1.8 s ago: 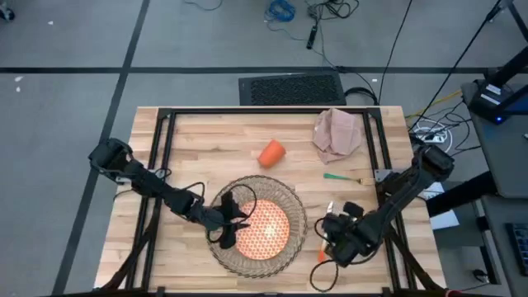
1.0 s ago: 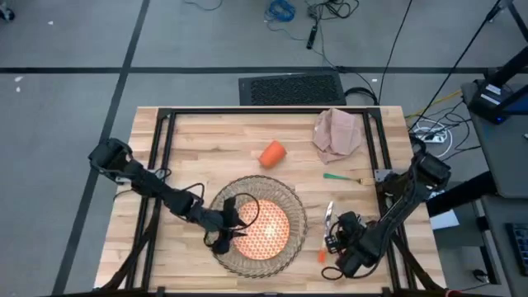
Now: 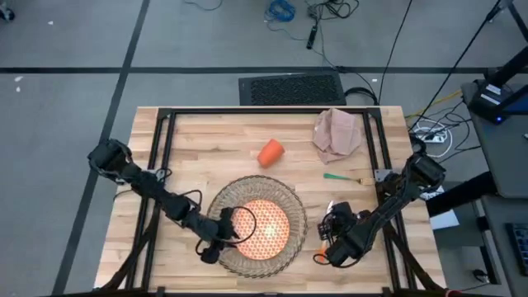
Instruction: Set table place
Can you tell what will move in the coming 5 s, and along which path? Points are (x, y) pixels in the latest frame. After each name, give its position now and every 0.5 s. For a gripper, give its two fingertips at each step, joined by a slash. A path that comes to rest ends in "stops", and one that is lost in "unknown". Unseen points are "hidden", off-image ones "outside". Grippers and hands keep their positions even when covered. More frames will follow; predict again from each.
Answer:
right gripper: (337, 228)/(348, 230) (339, 226)/(349, 227) (336, 227)/(345, 223) (333, 235)/(339, 229) (333, 249)/(338, 244) (339, 270)/(342, 265) (340, 261)/(347, 259) (340, 244)/(351, 246) (342, 236)/(353, 240) (344, 234)/(351, 238) (345, 232)/(349, 235)

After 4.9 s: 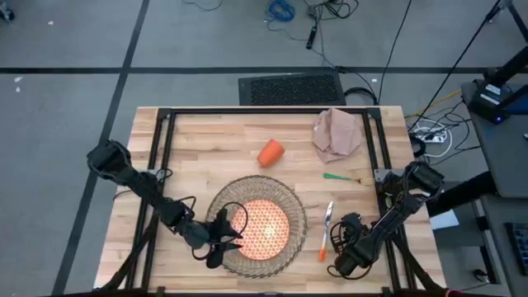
right gripper: (346, 233)/(350, 236) (342, 228)/(346, 229) (339, 224)/(343, 225) (337, 224)/(345, 224) (337, 228)/(348, 230) outside outside outside (290, 289)/(293, 282) (277, 283)/(282, 276) (271, 260)/(277, 254)

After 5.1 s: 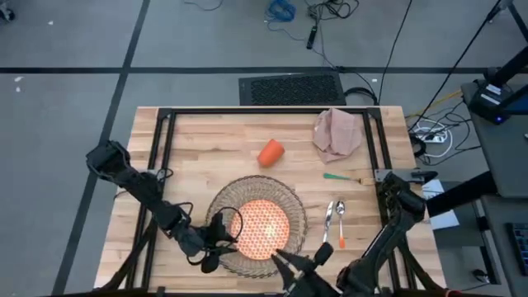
left gripper: (238, 241)/(237, 251) (238, 241)/(237, 251) (238, 240)/(237, 249) (238, 238)/(238, 247) (239, 233)/(239, 243) (240, 230)/(240, 239) (239, 229)/(240, 238) (239, 230)/(239, 240) (238, 234)/(237, 244) (236, 239)/(234, 248) (234, 242)/(233, 251)
right gripper: (271, 255)/(276, 249) outside outside (269, 286)/(274, 283) (300, 234)/(305, 229) (322, 199)/(326, 193) (317, 219)/(327, 216) (318, 231)/(331, 231) (319, 236)/(331, 237) stops

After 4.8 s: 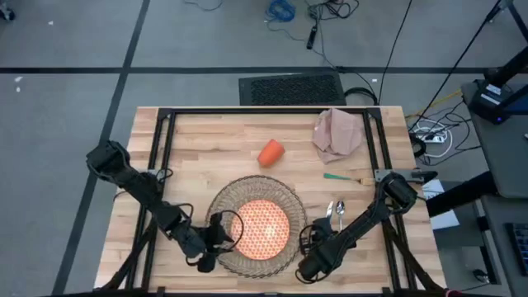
left gripper: (234, 242)/(233, 251) (234, 242)/(233, 251) (234, 242)/(233, 251) (234, 242)/(233, 251) (234, 242)/(233, 251) (234, 242)/(233, 251) (234, 242)/(233, 251) (233, 240)/(232, 250) (230, 237)/(229, 246) (227, 231)/(226, 240) (232, 229)/(230, 235)
right gripper: (319, 238)/(331, 239) (322, 237)/(328, 238) (323, 237)/(328, 237) (323, 236)/(328, 236) (324, 234)/(329, 234) (325, 232)/(330, 232) (324, 232)/(331, 232) (316, 233)/(326, 232) (301, 236)/(309, 231) (295, 236)/(302, 231) (301, 236)/(306, 231)

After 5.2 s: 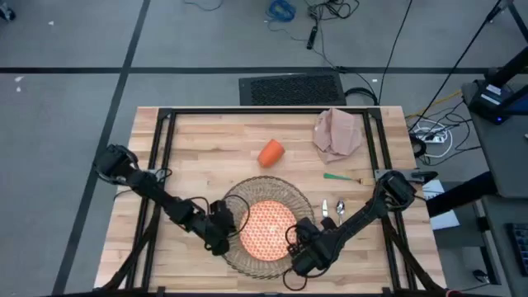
left gripper: (236, 229)/(233, 235) (241, 222)/(240, 229) (245, 222)/(244, 228) (247, 219)/(246, 228) (247, 208)/(245, 218) (246, 195)/(244, 205) (245, 182)/(244, 192) (242, 187)/(240, 197) (238, 196)/(237, 206) (236, 202)/(234, 211) (235, 201)/(234, 210)
right gripper: (304, 236)/(309, 232) (309, 234)/(314, 230) (312, 235)/(316, 231) (310, 235)/(318, 229) (307, 217)/(316, 211) (304, 194)/(313, 188) (301, 171)/(310, 166) (295, 160)/(305, 157) (287, 151)/(299, 151) (279, 146)/(291, 151) (275, 146)/(283, 153)

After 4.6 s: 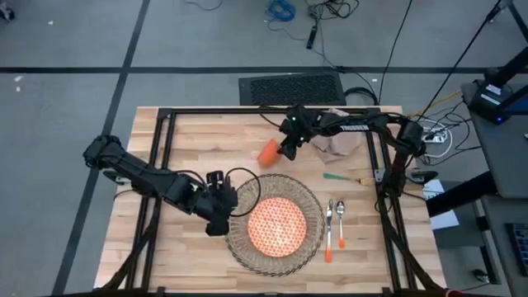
orange plastic cup: (270, 153) (269, 151) (276, 150) (295, 150) hidden hidden hidden hidden (279, 119) stops
left gripper: (236, 201)/(234, 210) (235, 201)/(233, 210) (234, 200)/(233, 210) (235, 200)/(234, 210) (238, 199)/(236, 208) (213, 187)/(214, 199) (196, 184)/(200, 197) (194, 189)/(198, 202) (194, 193)/(197, 206) (194, 196)/(197, 209) (194, 197)/(197, 210)
right gripper: (276, 146)/(287, 153) (275, 146)/(281, 154) (282, 146)/(285, 154) (306, 145)/(309, 153) (315, 141)/(321, 146) (288, 130)/(294, 134) (274, 119)/(281, 123) (273, 114)/(280, 117) (271, 114)/(277, 117) stops

